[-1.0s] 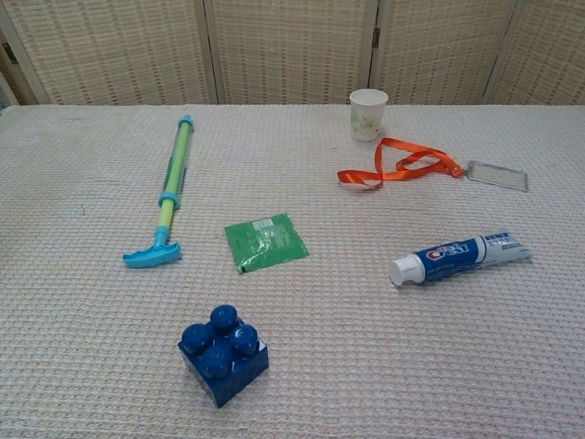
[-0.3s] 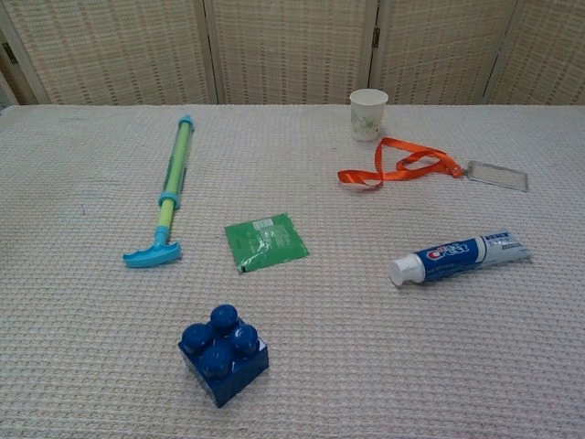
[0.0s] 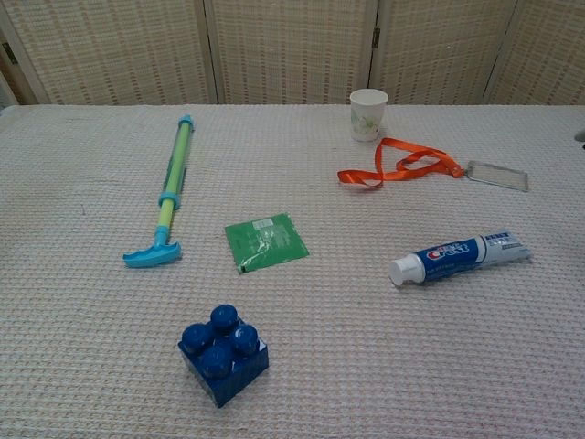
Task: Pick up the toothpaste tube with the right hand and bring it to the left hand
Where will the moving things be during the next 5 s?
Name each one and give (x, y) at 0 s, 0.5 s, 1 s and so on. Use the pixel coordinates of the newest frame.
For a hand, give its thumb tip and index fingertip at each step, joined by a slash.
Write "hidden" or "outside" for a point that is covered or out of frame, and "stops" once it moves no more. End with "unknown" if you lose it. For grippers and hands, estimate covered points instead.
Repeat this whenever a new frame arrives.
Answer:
blue and white toothpaste tube: (460, 257) (460, 257) (460, 257) (456, 253) (447, 240) (380, 169) (303, 143) (280, 162) (278, 164) (281, 166) (279, 172)
left robot hand: outside outside outside outside outside (30, 163)/(45, 59) (179, 157)/(191, 56) (208, 166)/(218, 70) (203, 170)/(210, 80) (190, 170)/(195, 82) (185, 168)/(190, 85)
right robot hand: (583, 190)/(576, 138) (514, 252)/(487, 208) (473, 272)/(450, 241) (463, 261)/(446, 241) (450, 247)/(435, 225) (385, 177)/(367, 153) (309, 149)/(294, 124) (285, 168)/(271, 145) (282, 170)/(269, 145) (285, 173)/(271, 147) (284, 179)/(268, 153)

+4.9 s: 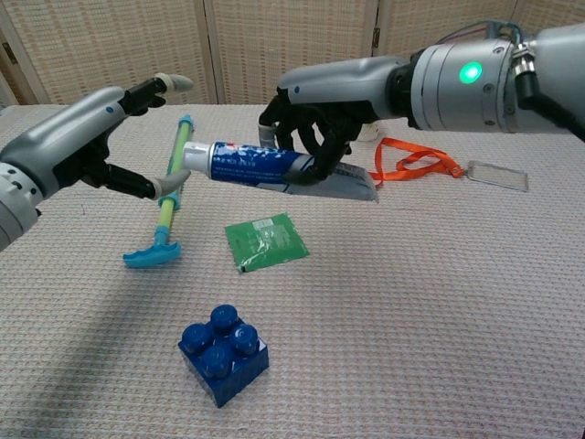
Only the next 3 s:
blue and white toothpaste tube: (279, 170) (279, 179) (273, 186) (281, 187) (325, 203) (377, 238) (367, 260)
left robot hand: (189, 172)/(192, 85) (170, 154)/(183, 83) (161, 139)/(181, 78) (153, 141)/(170, 74) (128, 147)/(144, 76) (65, 158)/(85, 89) (17, 164)/(39, 95)
right robot hand: (283, 177)/(268, 151) (284, 187)/(267, 161) (281, 193)/(263, 167) (288, 194)/(270, 170) (332, 209)/(313, 186) (420, 192)/(386, 171) (463, 134)/(406, 114)

